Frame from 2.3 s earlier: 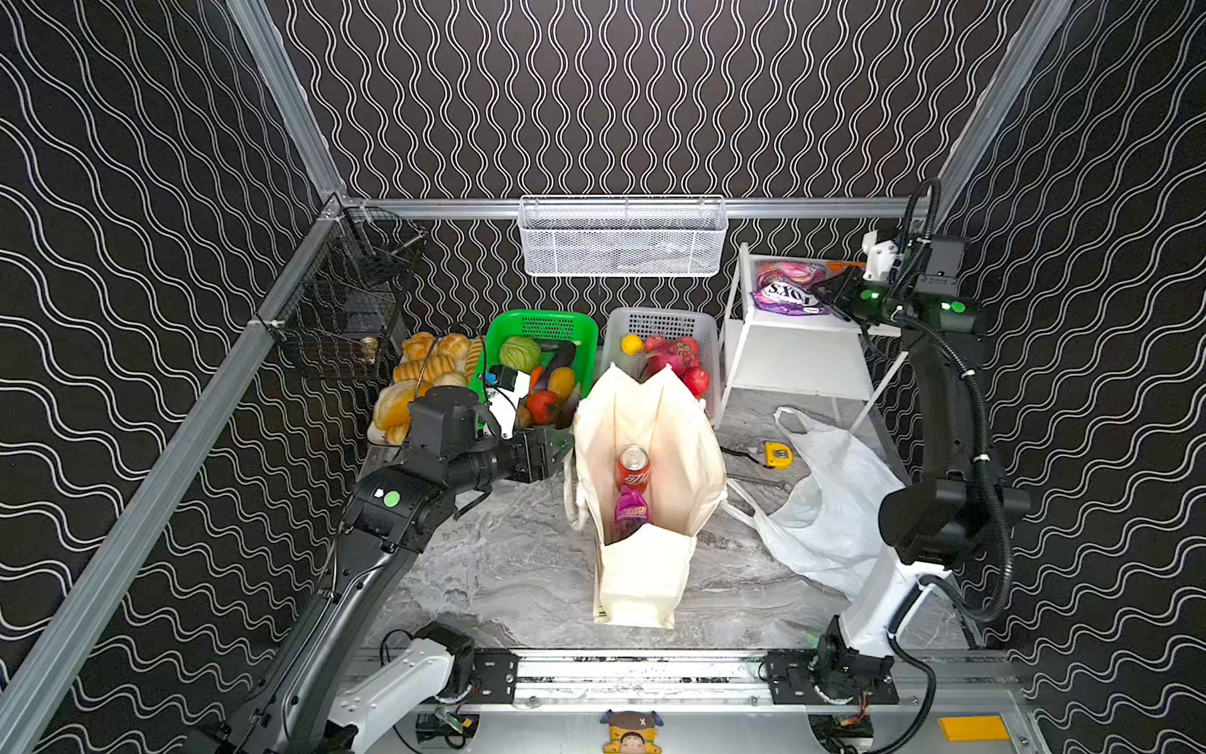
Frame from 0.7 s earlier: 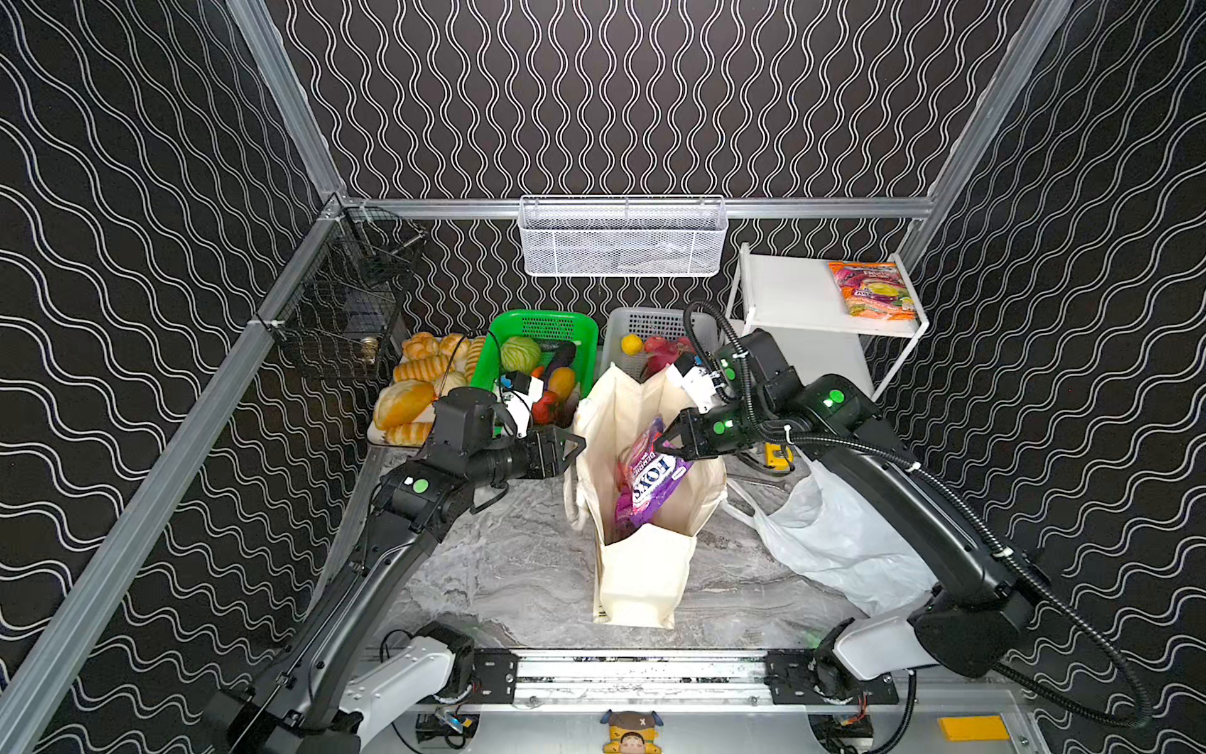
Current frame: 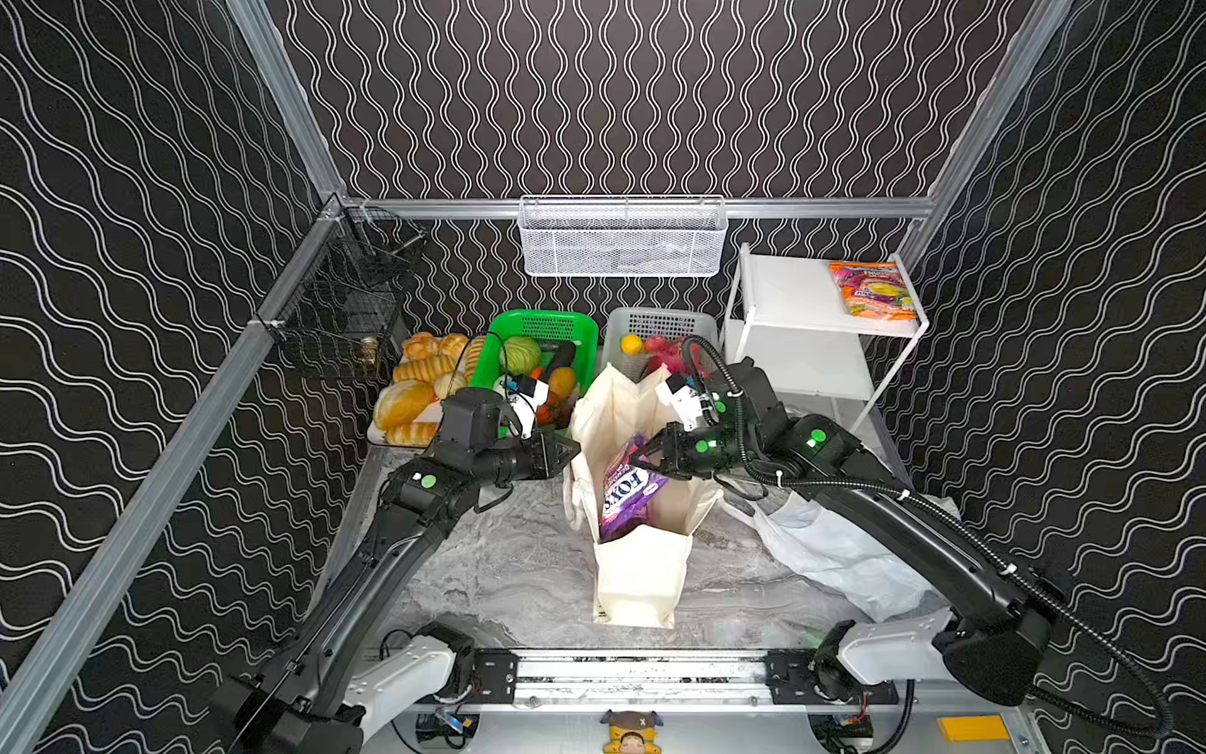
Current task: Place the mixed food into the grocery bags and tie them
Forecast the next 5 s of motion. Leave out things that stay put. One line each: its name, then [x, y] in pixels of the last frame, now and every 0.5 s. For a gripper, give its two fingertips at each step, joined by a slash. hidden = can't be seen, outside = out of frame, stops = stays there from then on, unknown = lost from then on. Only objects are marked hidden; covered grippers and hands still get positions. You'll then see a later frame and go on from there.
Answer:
purple candy packet: [631, 488] [629, 494] [629, 501] [606, 502] [609, 503] [609, 506] [607, 509] [584, 517] [558, 521] [526, 512] [496, 498]
cream canvas tote bag: [641, 490] [641, 490] [641, 490] [643, 490] [644, 490] [644, 492] [643, 495] [620, 506] [590, 515] [545, 511] [504, 498]
red drink can: hidden hidden [633, 469] [633, 469] [633, 469] [637, 472] [639, 476] [617, 485] [590, 493] [553, 492] [533, 481]
magenta snack packet: [631, 513] hidden hidden [636, 511] [637, 511] [636, 516] [634, 523] [614, 531] [589, 536] [553, 526] [521, 510]
robot's left gripper: [577, 447]/[580, 447] [577, 448]/[578, 448] [576, 449]/[577, 448] [575, 446]/[577, 446] [572, 446]/[584, 444] [580, 446]/[581, 446] [570, 451]/[570, 451] [550, 453]/[551, 453] [496, 473]/[498, 473] [484, 460]/[485, 460] [438, 447]/[440, 447]
robot's right gripper: [628, 458]/[630, 459] [632, 482]/[634, 482] [633, 461]/[650, 464] [698, 430]/[728, 435] [697, 452]/[711, 456] [701, 457]/[702, 457] [694, 461]/[695, 461] [672, 472]/[673, 472] [629, 485]/[629, 485] [569, 479]/[570, 479] [534, 471]/[534, 471]

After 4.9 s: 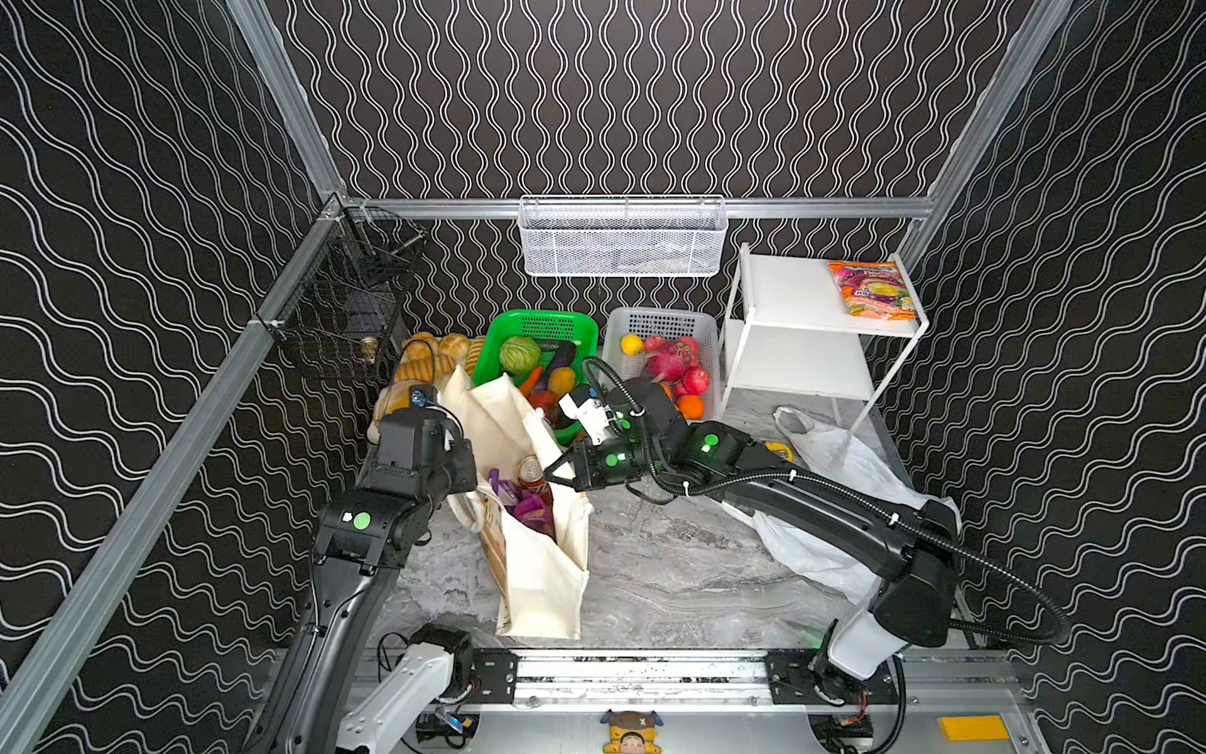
purple candy packet: [507, 500] [465, 492] [409, 487] [384, 483] [384, 487] [384, 486] [384, 486] [384, 486] hidden hidden hidden
cream canvas tote bag: [516, 500] [469, 494] [409, 491] [382, 489] [380, 494] stops
magenta snack packet: [533, 511] [488, 507] [430, 504] [400, 505] [394, 514] [394, 515] [394, 515] [394, 515] [394, 515] hidden hidden
robot's left gripper: [451, 450]/[452, 450] [397, 441]/[398, 440] [328, 438]/[329, 438] [312, 435]/[313, 435] [283, 449]/[295, 440] [252, 435]/[281, 416] [343, 379]/[371, 367] [483, 374]/[501, 385] [512, 423]/[538, 419] [441, 453]/[477, 450] [456, 438]/[491, 435]
robot's right gripper: [542, 473]/[543, 472] [496, 467]/[497, 467] [437, 462]/[437, 462] [411, 464]/[412, 464] [405, 462]/[411, 461] [406, 437]/[421, 433] [516, 417]/[535, 412] [719, 432]/[740, 440] [753, 452]/[786, 469] [783, 459]/[823, 480] [807, 475]/[841, 498]

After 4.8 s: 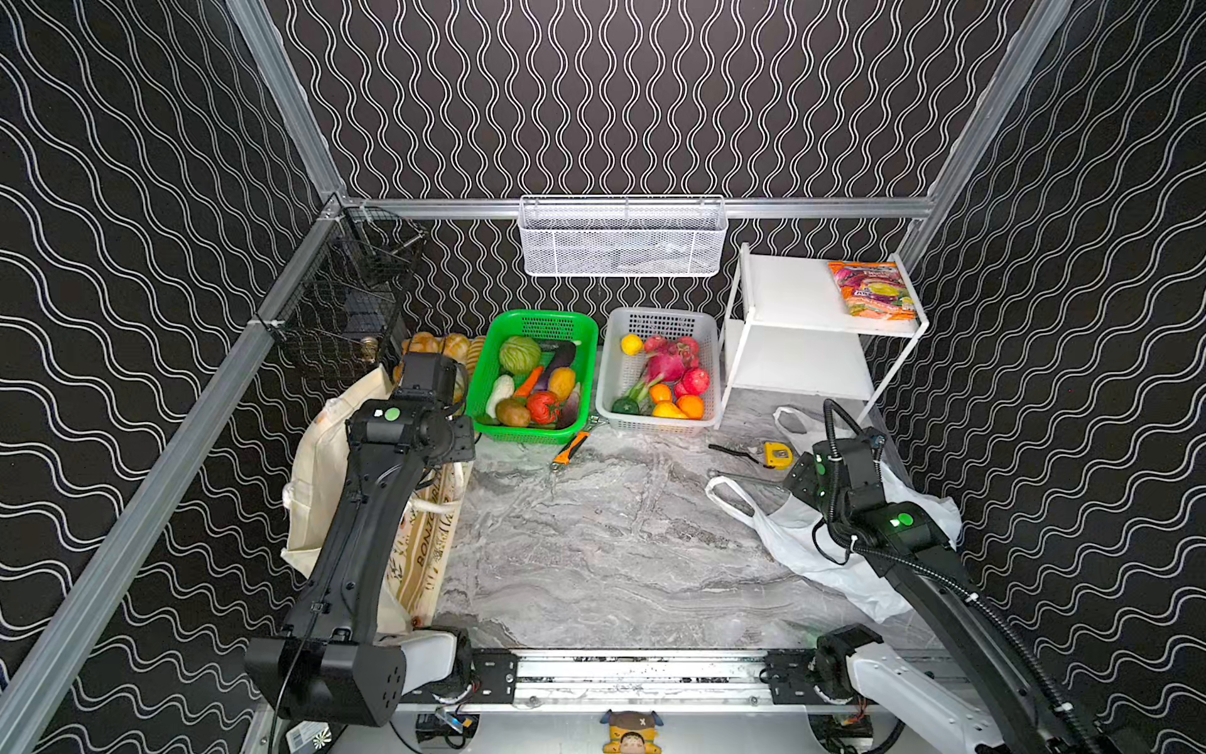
white plastic bag: [852, 518] [852, 518] [846, 516] [810, 510] [766, 505] [723, 506] [710, 505] [713, 504] [714, 500] [706, 490] [704, 493]
robot's left gripper: [426, 448]/[463, 444] [511, 426]/[539, 426] [552, 437]/[576, 441] [556, 440]/[580, 442] [568, 443]/[593, 446] [606, 481]/[634, 486] [638, 499]/[669, 498] [629, 472]/[665, 477] [576, 501]/[610, 495] [642, 488]/[666, 484] [667, 480]/[670, 480]
robot's right gripper: [798, 463]/[838, 487] [815, 495]/[843, 516] [809, 501]/[822, 510] [838, 491]/[839, 492] [781, 488]/[781, 488] [738, 489]/[739, 489] [719, 479]/[719, 479] [727, 477]/[727, 478] [727, 466]/[728, 466] [722, 464]/[722, 465] [718, 459]/[720, 460]

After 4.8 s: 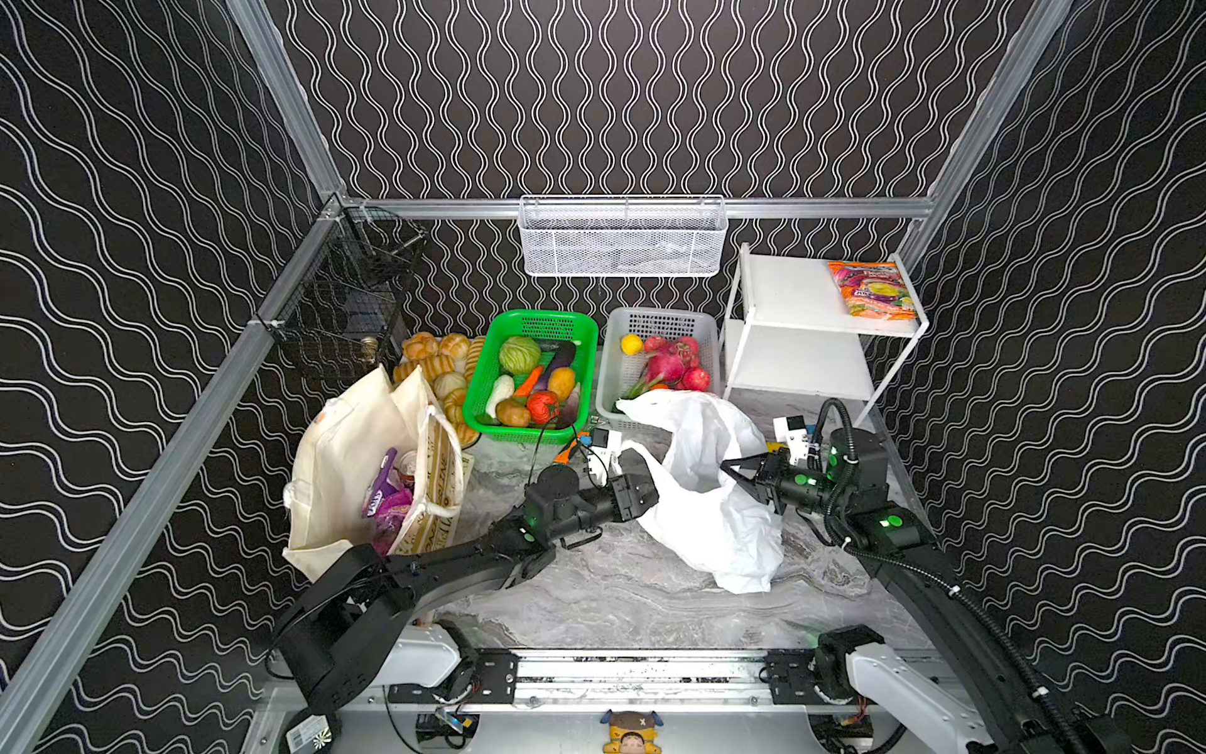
white plastic bag: [705, 490] [702, 497] [699, 505] [699, 517] [702, 538] [706, 550] [709, 527] [713, 505] [711, 495] [707, 494] [700, 490]
green plastic basket: [533, 375] [533, 375] [533, 375] [533, 375] [533, 375] [533, 375] [533, 375] [533, 375] [534, 386] [536, 405] [537, 413]
brown potato: [513, 413] [513, 413] [513, 413] [513, 413] [513, 413] [513, 413] hidden hidden hidden [522, 458] [522, 458]
red tomato: [543, 407] [543, 407] [543, 407] [543, 407] [543, 407] [543, 407] hidden hidden hidden [550, 449] [550, 449]
orange utility knife: [571, 449] [571, 449] [571, 449] [571, 449] [571, 449] [571, 449] [571, 449] [571, 449] [579, 455] [592, 465] hidden
robot's left gripper: [660, 484]/[668, 483] [678, 478]/[678, 478] [675, 479]/[676, 479] [611, 508]/[634, 516] [559, 507]/[594, 516] [533, 491]/[572, 495] [529, 461]/[575, 464] [532, 424]/[571, 420] [545, 419]/[573, 417] [562, 458]/[586, 456] [525, 395]/[559, 391]
robot's right gripper: [721, 464]/[722, 464] [701, 453]/[714, 460] [674, 481]/[704, 487] [685, 497]/[687, 497] [659, 513]/[688, 511] [665, 535]/[691, 532] [705, 496]/[705, 496] [722, 476]/[722, 476] [722, 463]/[722, 463] [725, 462]/[726, 462] [716, 454]/[716, 454]

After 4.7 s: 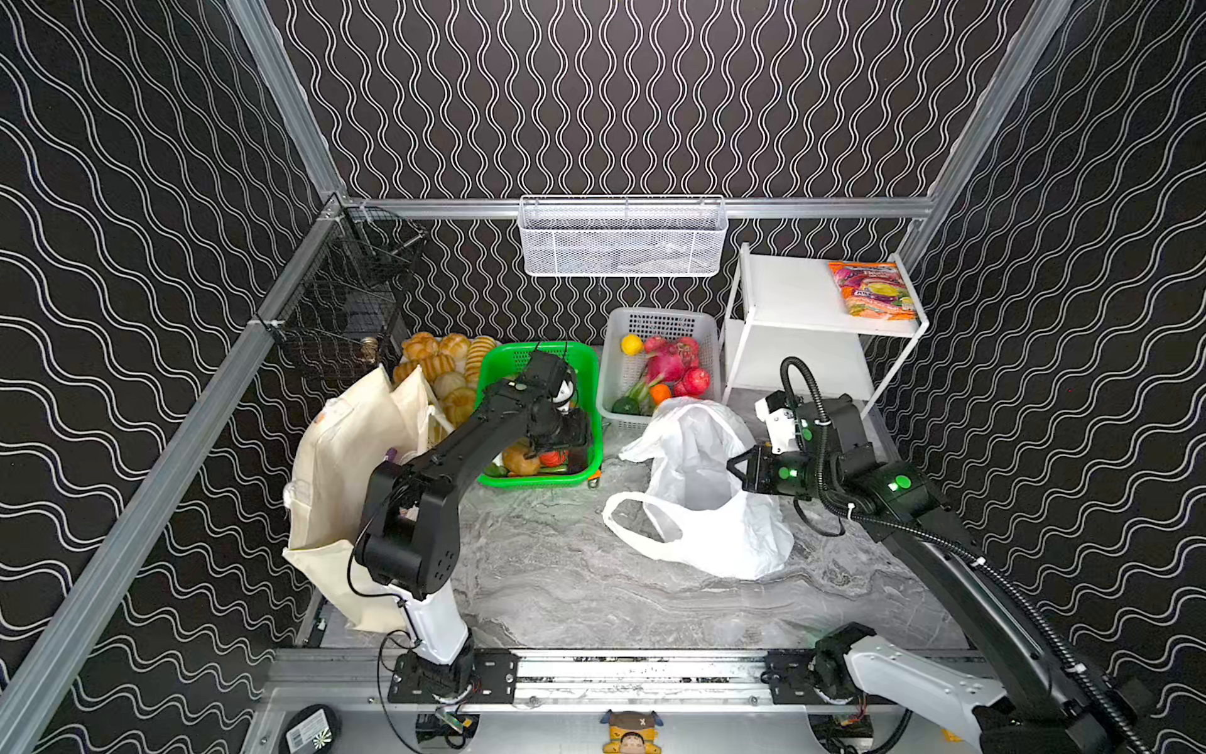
white plastic bag: [705, 494] [697, 488] [689, 482] [680, 477] [672, 476] [670, 485] [672, 498] [673, 503] [677, 496] [684, 493] [687, 492]
green cabbage: hidden hidden hidden [522, 385] [583, 434] [632, 469] [661, 461] [663, 459] hidden hidden hidden
robot's left gripper: [565, 442]/[593, 438] [508, 386]/[547, 384] [499, 388]/[538, 393] [511, 372]/[545, 374] [567, 452]/[593, 452] [613, 457]/[630, 461] [637, 448]/[660, 451] [636, 449]/[671, 456] [629, 440]/[664, 452] [602, 430]/[637, 455] [516, 420]/[559, 421]
robot's right gripper: [726, 462]/[726, 462] [711, 451]/[711, 451] [701, 445]/[701, 445] [696, 445]/[696, 446] [692, 443]/[692, 443] [687, 461]/[687, 461] [688, 474]/[688, 474] [688, 471]/[688, 471] [696, 468]/[696, 468] [715, 465]/[715, 465] [718, 461]/[718, 462]

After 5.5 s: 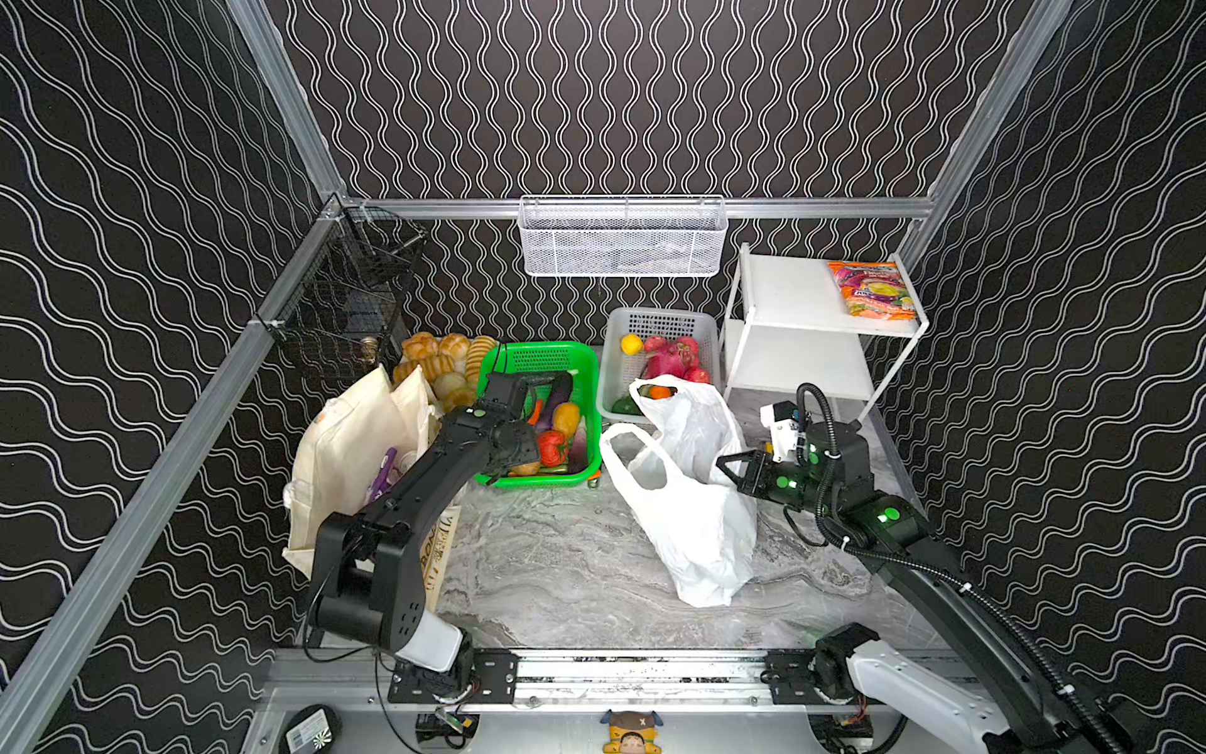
brown potato: [522, 458] [522, 458] [521, 456] [527, 441] [543, 433] [546, 454] [548, 462] [545, 460] [606, 457] hidden hidden
robot's left gripper: [499, 459]/[531, 451] [507, 466]/[539, 455] [508, 460]/[532, 453] [511, 442]/[530, 438] [528, 443]/[545, 439] [531, 453]/[557, 450] [532, 455]/[562, 451] [534, 456]/[559, 454] [587, 433]/[608, 434] [668, 452]/[685, 458] [661, 441]/[691, 453]

